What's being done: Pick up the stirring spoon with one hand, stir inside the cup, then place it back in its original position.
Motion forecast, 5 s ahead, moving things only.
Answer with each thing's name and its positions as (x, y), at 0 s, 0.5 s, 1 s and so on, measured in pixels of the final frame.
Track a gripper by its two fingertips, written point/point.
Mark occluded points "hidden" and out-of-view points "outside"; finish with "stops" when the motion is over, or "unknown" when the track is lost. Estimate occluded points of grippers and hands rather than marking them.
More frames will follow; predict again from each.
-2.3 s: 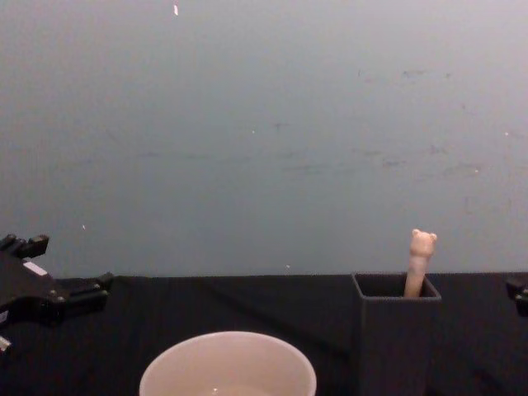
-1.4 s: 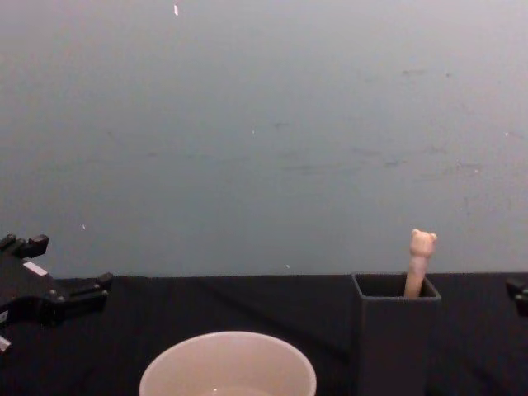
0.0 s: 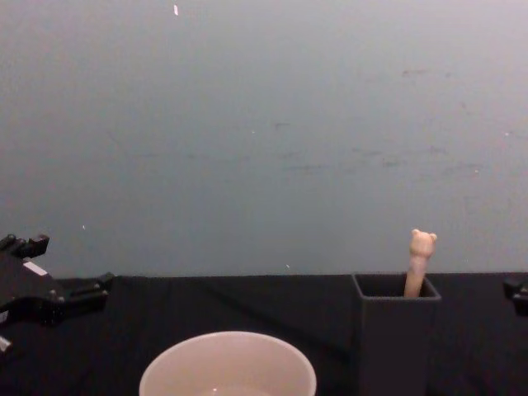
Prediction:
bear-handled spoon: (408, 317) (408, 317) (408, 317) (408, 317) (408, 317) (408, 317) (411, 316) (411, 309) (400, 279) (403, 188) (356, 130)
robot's right gripper: (513, 286)/outside (480, 265)/outside (421, 274)/(475, 252) (386, 265)/(442, 249) (377, 263)/(433, 247) (382, 260)/(428, 247) (398, 256)/(417, 251) (403, 254)/(414, 251) (392, 217)/(404, 214) (402, 121)/(412, 119) (357, 56)/(368, 54)

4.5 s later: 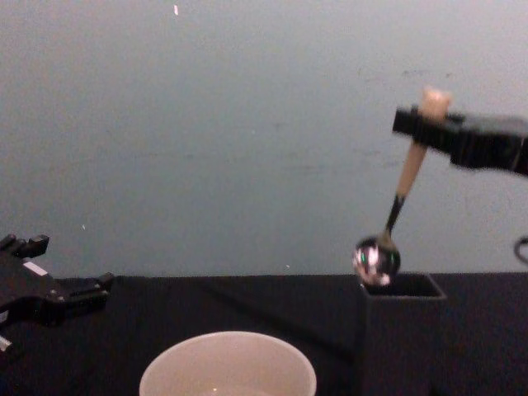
bear-handled spoon: (403, 188) (356, 130) (302, 220) (256, 298) (246, 323) (252, 322) (236, 334) (221, 346) (228, 329) (268, 328) (252, 346)
robot's right gripper: (402, 121)/(412, 119) (357, 56)/(368, 54) (271, 144)/(282, 139) (243, 237)/(253, 230) (228, 268)/(239, 259) (246, 261)/(257, 252) (257, 272)/(267, 263) (208, 290)/(220, 280) (213, 269)/(225, 260) (255, 269)/(265, 260) (241, 284)/(252, 274)

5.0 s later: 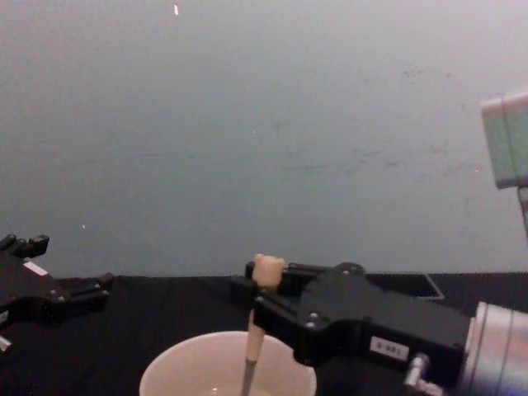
bear-handled spoon: (252, 346) (236, 332) (243, 325) (259, 336) (245, 345) (247, 334) (249, 323) (257, 261) (317, 166) (398, 141) (410, 181)
robot's right gripper: (241, 284)/(252, 274) (203, 280)/(215, 270) (227, 262)/(238, 254) (255, 273)/(266, 264) (212, 289)/(224, 279) (204, 267)/(216, 259) (235, 266)/(246, 258) (245, 205)/(256, 198) (315, 97)/(325, 92) (399, 72)/(408, 68) (434, 105)/(441, 100)

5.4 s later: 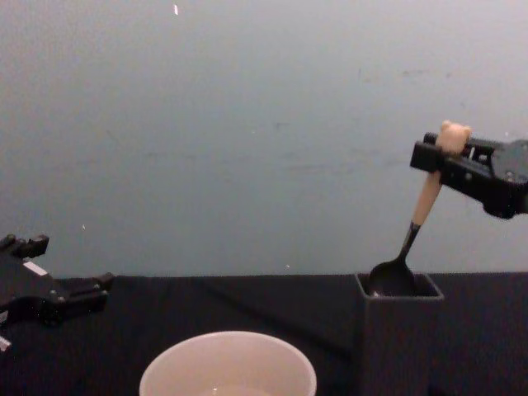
bear-handled spoon: (420, 213) (404, 272) (397, 307) (395, 314) (396, 315) (396, 316) (402, 316) stops
robot's right gripper: (419, 151)/(426, 145) (398, 212)/(405, 204) (385, 252)/(392, 245) (384, 257)/(391, 249) (384, 257)/(392, 249) (379, 259)/(392, 245) (370, 268)/(399, 237) (366, 252)/(400, 216) (387, 163)/(433, 141) (423, 197)/(482, 187) (427, 251)/(489, 243)

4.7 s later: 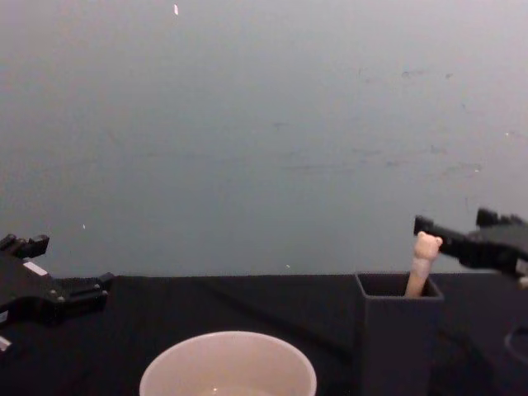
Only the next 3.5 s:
robot's right gripper: (422, 226)/(483, 216) (428, 261)/(490, 253) (426, 268)/(487, 259) stops

